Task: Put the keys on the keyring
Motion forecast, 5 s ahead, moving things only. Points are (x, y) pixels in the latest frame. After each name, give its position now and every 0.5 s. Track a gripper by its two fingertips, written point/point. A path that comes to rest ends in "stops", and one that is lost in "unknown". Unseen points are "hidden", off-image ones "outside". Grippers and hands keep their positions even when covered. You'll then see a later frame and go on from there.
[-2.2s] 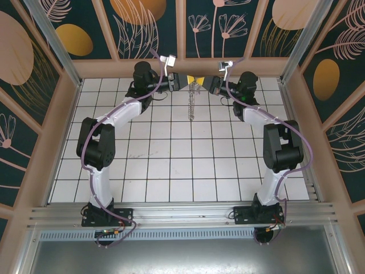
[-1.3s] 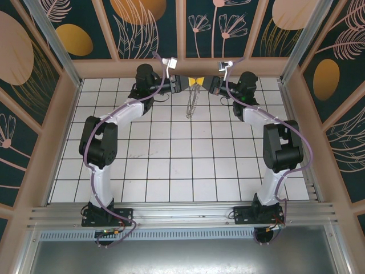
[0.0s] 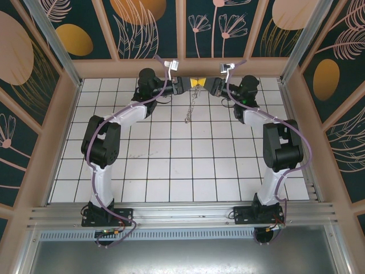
large metal keyring holder: (192, 104) (194, 100) (191, 99) (186, 96) (183, 97) (186, 99) (189, 99) (187, 96) (186, 96) (186, 96) (190, 99)
key with purple tag: (199, 92) (200, 90) (199, 90) (196, 89) (194, 89) (193, 90) (194, 89) (193, 87) (193, 87) (193, 86) (197, 88)
robot's left gripper: (196, 82)/(196, 82) (196, 81)/(196, 81) (196, 81)/(196, 81) (193, 81)/(193, 81) (191, 80)/(191, 80) (193, 81)/(193, 81) (193, 80)/(193, 80) stops
robot's right gripper: (199, 81)/(199, 81) (200, 87)/(201, 87) (199, 87)/(199, 87) (194, 87)/(194, 88) (190, 87)/(190, 87) (201, 89)/(203, 90) (207, 90)/(209, 91) (196, 91)/(199, 91) (192, 88)/(193, 88) (190, 89)/(190, 89) (201, 91)/(203, 92)

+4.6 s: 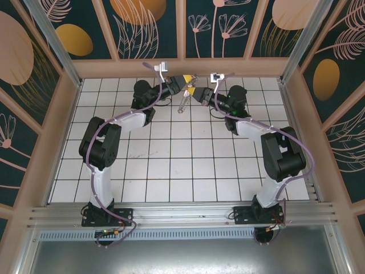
key with purple tag: (193, 86) (198, 89) (193, 91) (189, 90) (188, 90) (188, 90) (189, 90) (188, 90) (189, 90) (192, 90) (197, 88)
robot's left gripper: (190, 77)/(190, 77) (191, 79)/(191, 79) (186, 81)/(186, 81) (185, 80)/(185, 80) (185, 80)/(185, 80) (185, 80)/(185, 80) (185, 80)/(185, 80) (185, 81)/(185, 81) (185, 80)/(185, 80) (182, 78)/(183, 77) (184, 71)/(186, 70)
robot's right gripper: (189, 89)/(189, 89) (203, 87)/(205, 88) (205, 72)/(206, 75) (195, 76)/(196, 79) (191, 76)/(192, 78) (190, 76)/(190, 78) (189, 76)/(190, 79) (189, 77)/(189, 79) (189, 78)/(189, 78) (191, 77)/(191, 77) (194, 77)/(194, 77)

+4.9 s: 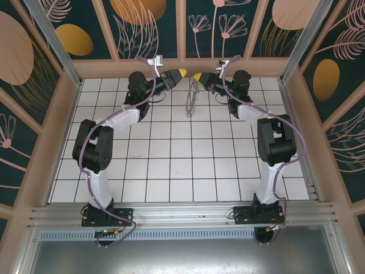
robot's left gripper: (183, 72)/(184, 71) (187, 77)/(188, 76) (188, 79)/(189, 78) (188, 76)/(189, 76) (188, 79)/(189, 78) (190, 80)/(190, 80) (190, 79)/(190, 79) (190, 76)/(190, 76) (191, 76)/(191, 76) (193, 77)/(193, 77) (194, 78)/(194, 78)
robot's right gripper: (195, 76)/(195, 76) (194, 78)/(194, 78) (194, 76)/(194, 76) (193, 77)/(193, 77) (193, 77)/(193, 77) (193, 77)/(193, 77) (193, 76)/(193, 76) (206, 77)/(206, 79) (193, 84)/(196, 85) (195, 88)/(199, 88) (204, 102)/(209, 98)

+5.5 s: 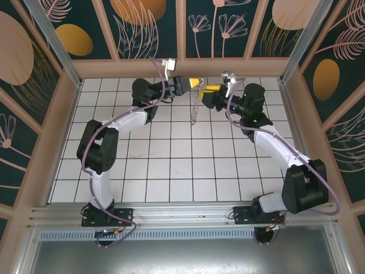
large metal keyring holder: (196, 104) (195, 104) (187, 100) (188, 101) (193, 104) (197, 106) (198, 106) (199, 106) stops
robot's right gripper: (200, 92)/(205, 88) (198, 92)/(199, 92) (193, 93)/(193, 92) (193, 93)/(193, 93) (196, 95)/(196, 95) (200, 97)/(200, 97) (201, 93)/(202, 93) (207, 91)/(207, 91) (205, 86)/(205, 86) (205, 93)/(205, 93) (206, 87)/(206, 86)

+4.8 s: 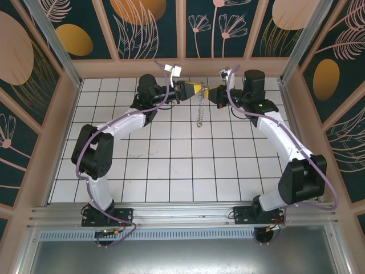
large metal keyring holder: (201, 107) (201, 106) (199, 102) (192, 97) (173, 98) (161, 109) (160, 121) (160, 124) stops
key with purple tag: (203, 94) (203, 92) (202, 88) (198, 84) (177, 93) (163, 119) (160, 138) (155, 145) stops
robot's left gripper: (199, 86)/(199, 86) (199, 86)/(199, 86) (196, 82)/(198, 84) (174, 72)/(177, 73) (170, 71)/(173, 72) (167, 70)/(171, 71) (167, 71)/(171, 72) (167, 72)/(171, 73) (149, 80)/(164, 82) (112, 104)/(134, 105) (96, 125)/(117, 122)
robot's right gripper: (206, 92)/(206, 92) (206, 86)/(206, 86) (205, 83)/(205, 82) (195, 82)/(195, 82) (175, 87)/(175, 87) (163, 123)/(163, 123) (159, 138)/(160, 138) (162, 130)/(172, 130) (202, 102)/(216, 105) (245, 106)/(262, 113) (252, 116)/(270, 122)

